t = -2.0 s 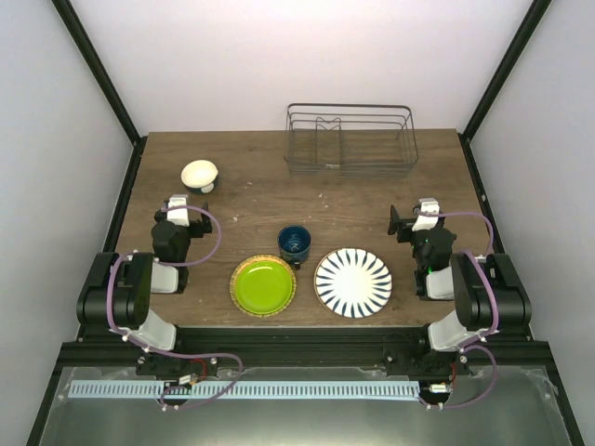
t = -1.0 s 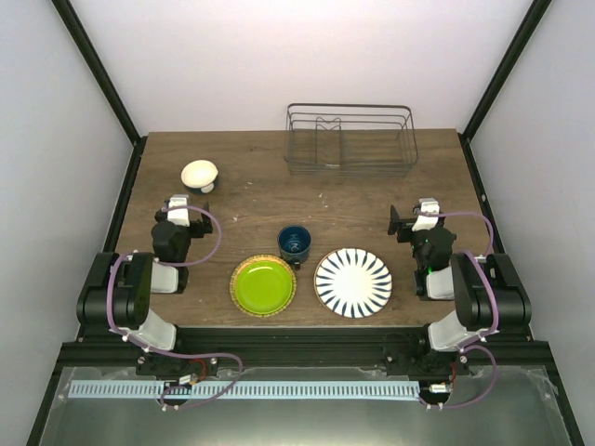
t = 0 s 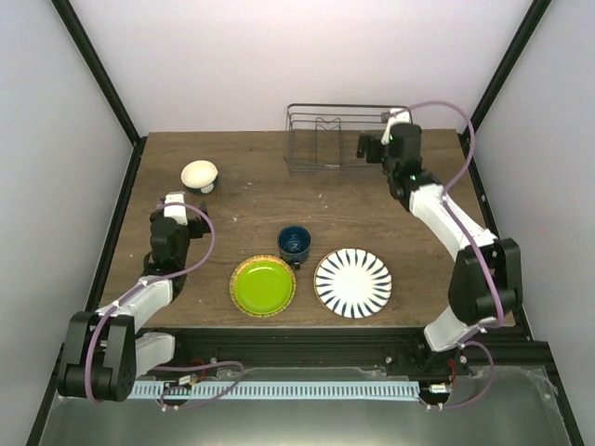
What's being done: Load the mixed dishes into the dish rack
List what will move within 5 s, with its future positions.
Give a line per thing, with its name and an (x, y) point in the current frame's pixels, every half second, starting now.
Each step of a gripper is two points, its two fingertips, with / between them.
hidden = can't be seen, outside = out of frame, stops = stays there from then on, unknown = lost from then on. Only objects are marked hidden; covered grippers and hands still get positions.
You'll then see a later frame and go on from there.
black wire dish rack: (351, 140) (351, 140) (351, 140) (351, 140) (351, 140) (351, 141) (352, 143) (344, 156) (332, 170) (322, 178) (322, 179)
robot's left gripper: (169, 203)/(204, 201) (169, 213)/(203, 209) (170, 215)/(204, 211) (170, 214)/(204, 211) (172, 214)/(206, 211) (175, 214)/(208, 211) stops
robot's right gripper: (362, 133)/(397, 133) (318, 140)/(349, 143) (315, 132)/(347, 136) (316, 146)/(347, 149) (315, 151)/(345, 154) (316, 154)/(345, 157) (314, 159)/(343, 162) (304, 180)/(334, 180) (291, 194)/(322, 194) (283, 202)/(314, 202) (284, 204)/(315, 204)

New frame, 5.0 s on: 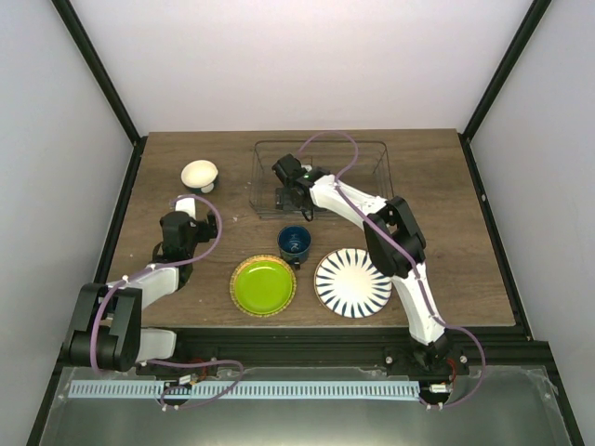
teal and cream bowl: (200, 177) (200, 177) (200, 177) (200, 177) (200, 177) (199, 177) (197, 180) (199, 180) (199, 176) (195, 171) (219, 202)
robot's left gripper: (178, 212)/(211, 211) (177, 213)/(211, 211) (170, 210)/(204, 206) (157, 178)/(192, 168) (145, 173)/(179, 163) (164, 183)/(195, 177) (168, 197)/(196, 190) (181, 194)/(194, 190) (189, 188)/(190, 187) (180, 175)/(181, 175) (213, 205)/(215, 204)
robot's right gripper: (284, 204)/(316, 204) (283, 193)/(316, 192) (290, 181)/(326, 179) (306, 212)/(342, 206) (322, 208)/(360, 203) (328, 210)/(366, 205) (326, 213)/(364, 207) (325, 214)/(363, 207) (326, 214)/(364, 207) (310, 222)/(343, 213) (284, 233)/(305, 216)

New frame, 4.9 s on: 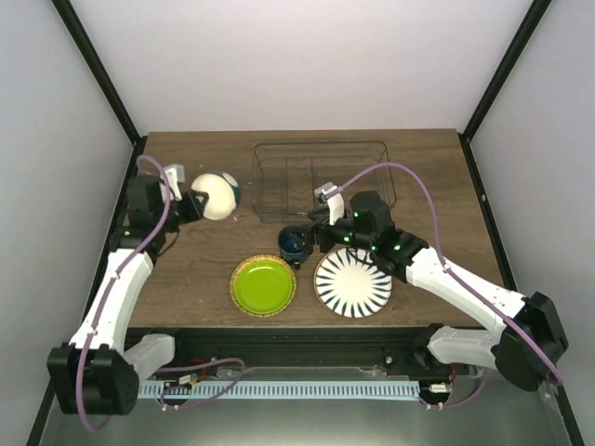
teal and cream bowl: (216, 195) (237, 232) (254, 246) (263, 251) (264, 252) (266, 253) (268, 250) (283, 226) hidden hidden (352, 175)
robot's left gripper: (205, 196)/(207, 195) (226, 229)/(228, 229) (246, 242)/(247, 242) (253, 248)/(255, 248) (254, 247)/(256, 247) (257, 247)/(258, 247) (255, 246)/(267, 247) (236, 245)/(265, 248) (224, 241)/(256, 242) stops
robot's right gripper: (286, 230)/(309, 214) (280, 252)/(295, 235) (273, 257)/(286, 240) (268, 259)/(280, 243) (268, 259)/(277, 249) (269, 259)/(279, 250) (269, 259)/(280, 247) (280, 242)/(296, 230) (311, 190)/(337, 180) (343, 191)/(364, 178) (349, 186)/(367, 172)

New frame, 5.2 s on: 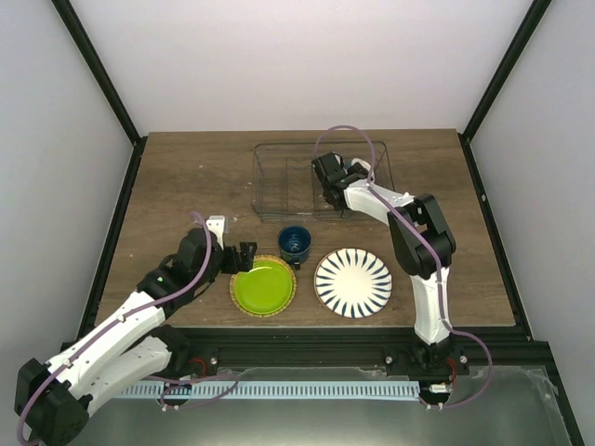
dark blue mug: (294, 244) (294, 244) (294, 244) (294, 244) (294, 244) (294, 244) (294, 244) (295, 246) (297, 247) (297, 244) (292, 228)
robot's left gripper: (225, 243)/(257, 245) (228, 243)/(260, 245) (229, 244)/(260, 246) (229, 244)/(260, 246) (230, 245)/(261, 247) (242, 247)/(272, 252) (265, 228)/(295, 234) (267, 241)/(296, 248) (276, 241)/(297, 245) (289, 244)/(290, 244) (289, 236)/(291, 236)
robot's right gripper: (352, 185)/(368, 170) (360, 177)/(376, 163) (359, 179)/(375, 163) (353, 191)/(374, 170) (343, 194)/(366, 172) (331, 195)/(367, 182) (323, 213)/(357, 205) (333, 210)/(368, 202) (336, 212)/(371, 205) (338, 214)/(374, 206) (327, 221)/(357, 212)

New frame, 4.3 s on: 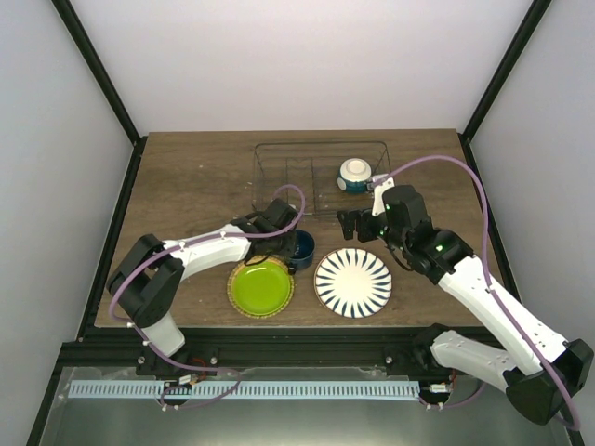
dark blue mug: (298, 250) (294, 234) (289, 217) (289, 209) (298, 213) (305, 215) (305, 215) (305, 216) (304, 220) (300, 218) (306, 212)
robot's left gripper: (285, 241)/(292, 243) (289, 243)/(290, 243) (277, 213)/(279, 213) (276, 197)/(277, 196) (292, 209)/(293, 210) (297, 207)/(298, 207) (297, 208)/(297, 208) (298, 208)/(298, 209) (296, 212)/(298, 212) (293, 224)/(298, 224) (280, 233)/(290, 233)
robot's right gripper: (338, 213)/(374, 205) (331, 219)/(363, 210) (324, 226)/(346, 215) (322, 236)/(329, 225) (319, 237)/(319, 228) (312, 240)/(310, 233) (310, 241)/(308, 236) (309, 240)/(308, 238) (308, 243)/(307, 242) (307, 237)/(307, 236) (313, 232)/(313, 231)

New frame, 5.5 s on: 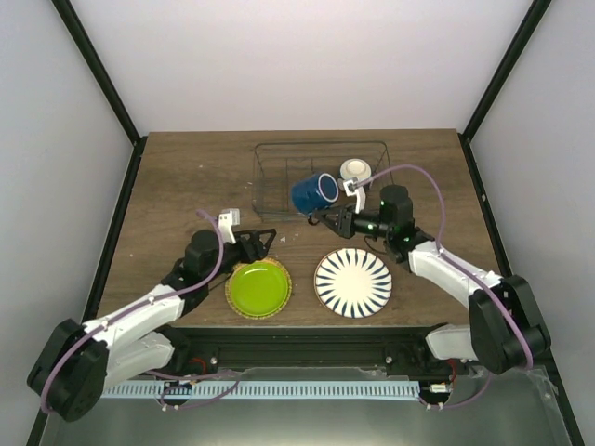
dark blue mug: (314, 194) (323, 187) (330, 183) (334, 184) (340, 191) stops
robot's left gripper: (257, 231)/(276, 231) (245, 236)/(266, 236) (241, 237)/(263, 237) (241, 237)/(263, 237) (241, 238)/(263, 238) (242, 239)/(264, 239) (242, 240)/(265, 240) (228, 251)/(256, 249) (230, 278)/(256, 279) (232, 287)/(257, 287) (242, 290)/(256, 289)
robot's right gripper: (317, 213)/(319, 212) (330, 188)/(333, 188) (338, 189)/(340, 189) (338, 197)/(341, 197) (345, 204)/(348, 203) (352, 204)/(360, 202) (352, 198)/(365, 194) (348, 192)/(368, 187) (348, 213)/(370, 210) stops

